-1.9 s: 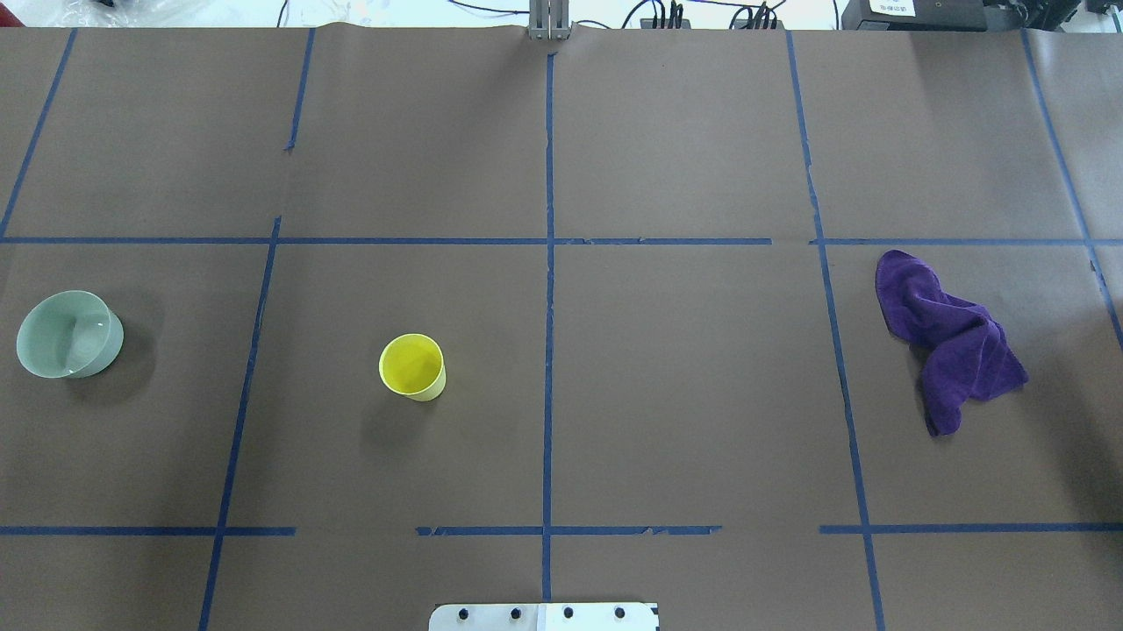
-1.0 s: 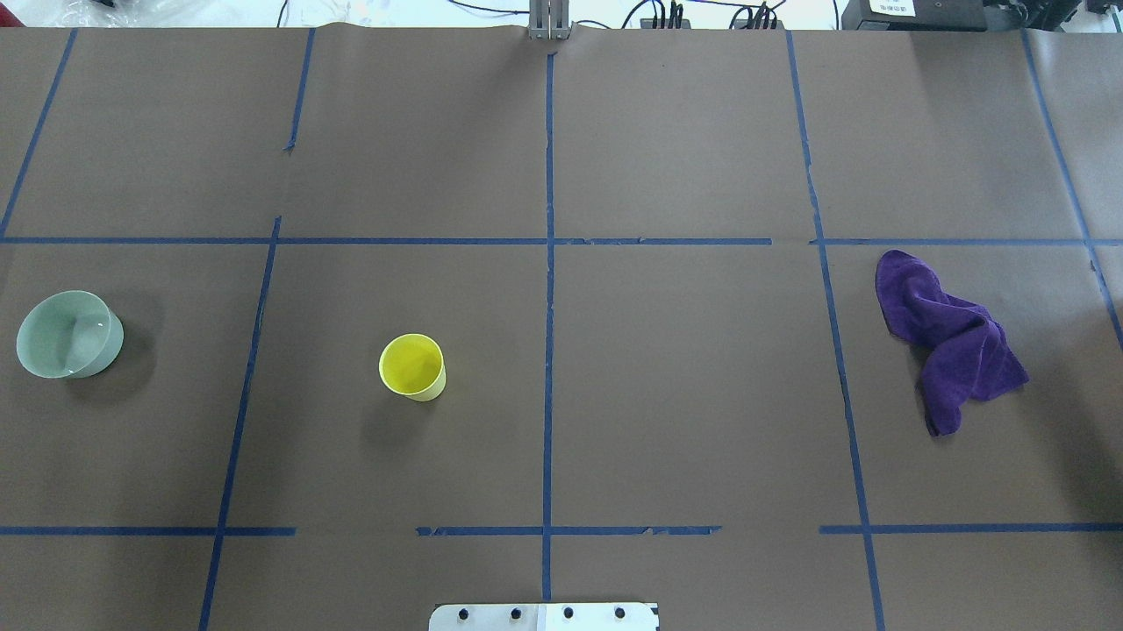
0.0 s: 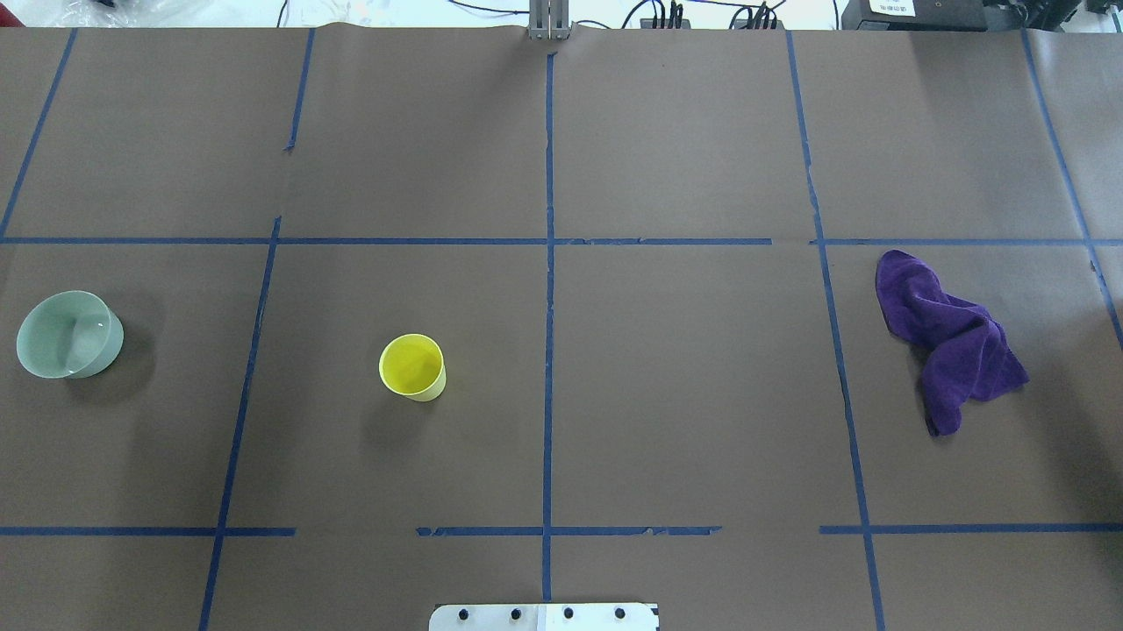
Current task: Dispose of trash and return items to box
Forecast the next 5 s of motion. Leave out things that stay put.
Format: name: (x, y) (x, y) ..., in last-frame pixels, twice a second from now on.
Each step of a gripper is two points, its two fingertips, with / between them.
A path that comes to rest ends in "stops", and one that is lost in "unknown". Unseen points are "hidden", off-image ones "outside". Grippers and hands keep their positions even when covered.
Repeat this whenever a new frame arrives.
yellow cup: (412, 366) (412, 366) (412, 366) (412, 366) (413, 367) (413, 369) (369, 351) (213, 287) (74, 230) hidden hidden
robot's left gripper: outside (146, 345)/(202, 347) (284, 370)/(350, 361) (329, 367)/(398, 360) (347, 379)/(413, 374) (359, 378)/(416, 374) (394, 382)/(397, 381) (307, 282)/(310, 282) (32, 232)/(35, 233) outside outside

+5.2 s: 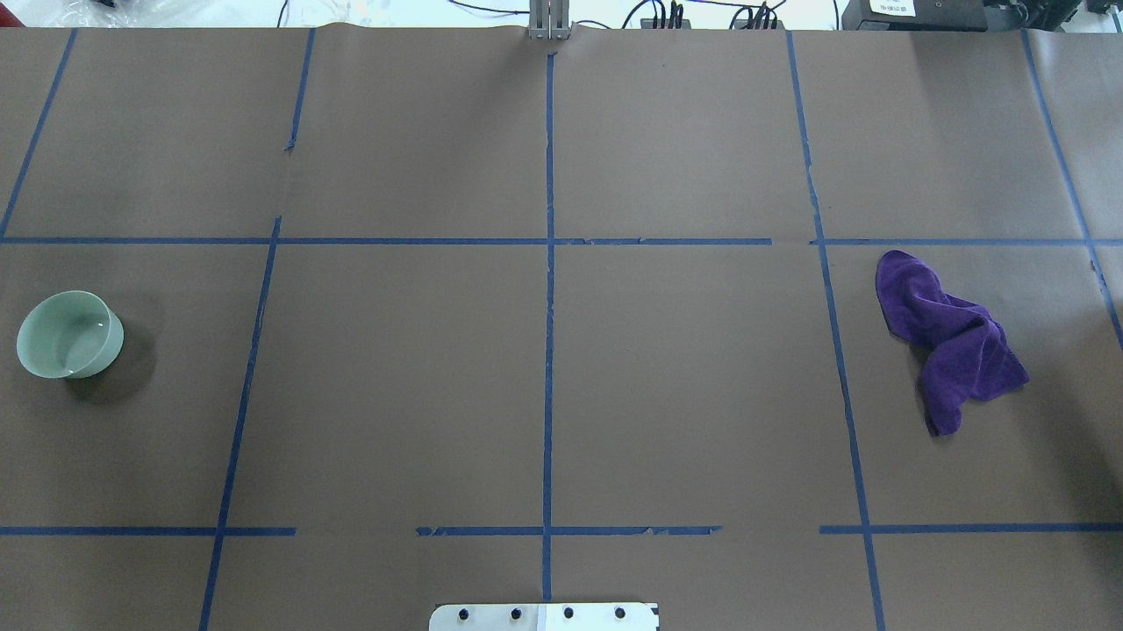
purple cloth: (949, 340) (949, 340) (949, 340) (949, 340) (949, 340) (949, 340) (972, 338) (1013, 333) (1098, 297) hidden hidden
robot's left gripper: outside outside outside outside outside outside outside/(15, 320) (10, 315)/(62, 330) (18, 312)/(72, 325) (5, 309)/(62, 321) (0, 314)/(59, 325)
robot's right gripper: outside outside (1106, 335)/outside (1073, 336)/outside (971, 329)/(1033, 328) (948, 342)/(1009, 341) (969, 355)/(985, 355) (1036, 315)/(1037, 315) outside outside outside

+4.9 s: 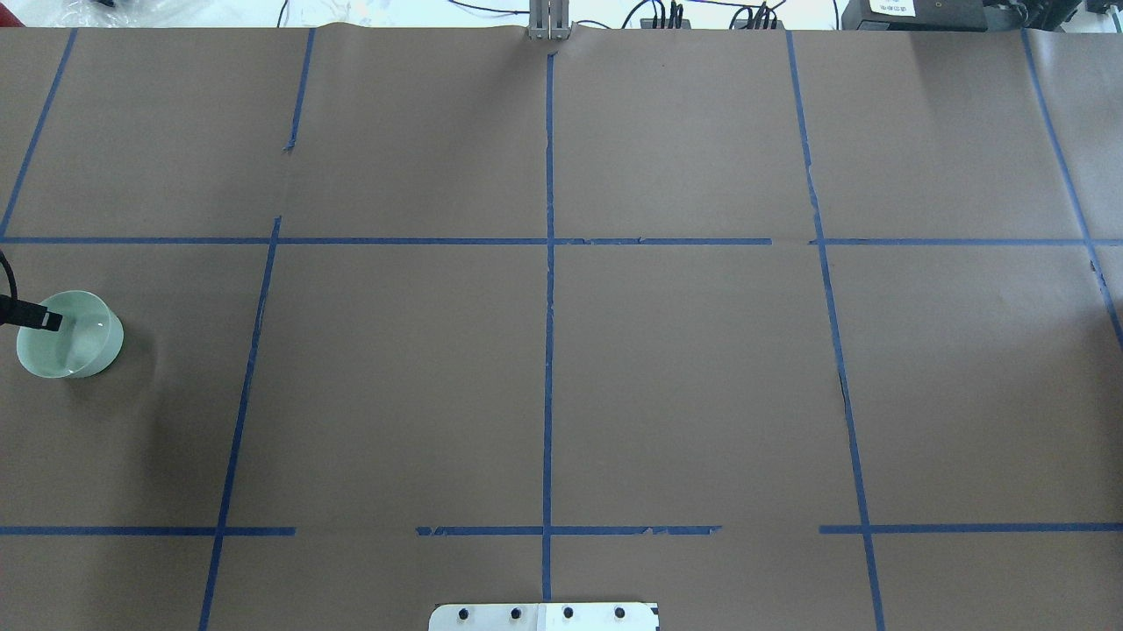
pale green bowl: (68, 335) (68, 335) (69, 335) (77, 342) (80, 351) (34, 334) hidden hidden hidden hidden hidden
robot's left gripper: (2, 312)/(60, 324) outside/(48, 339) (9, 340)/(65, 349) (43, 354)/(64, 358) (62, 346)/(64, 346) (18, 339)/(20, 340) outside outside outside outside outside

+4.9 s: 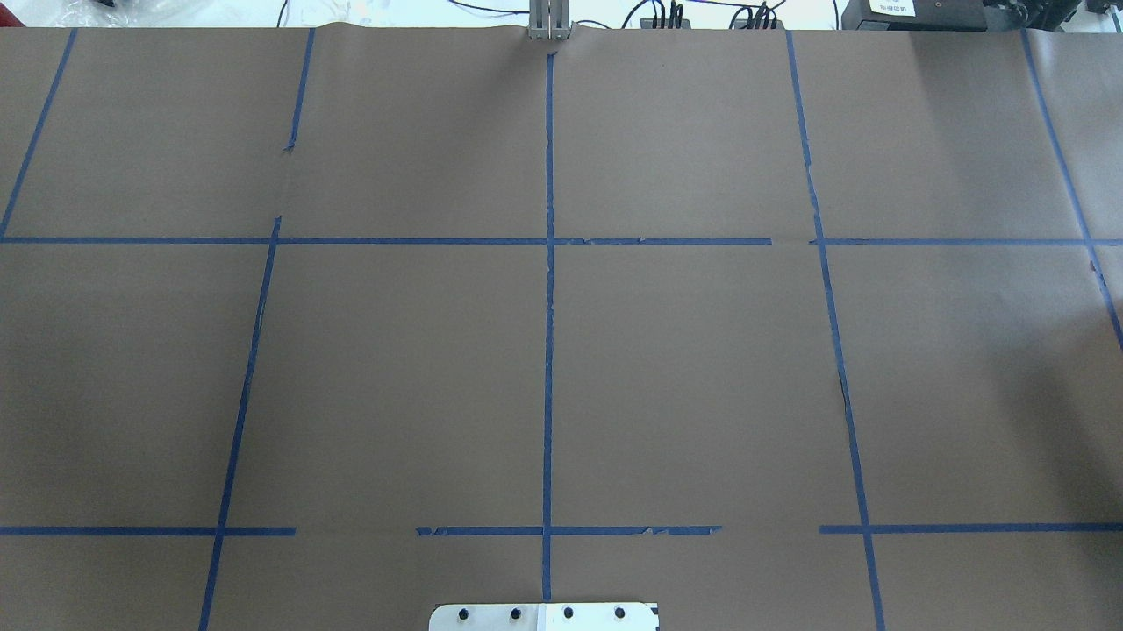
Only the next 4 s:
robot's right gripper: outside outside outside outside outside outside outside (1119, 275)/outside outside

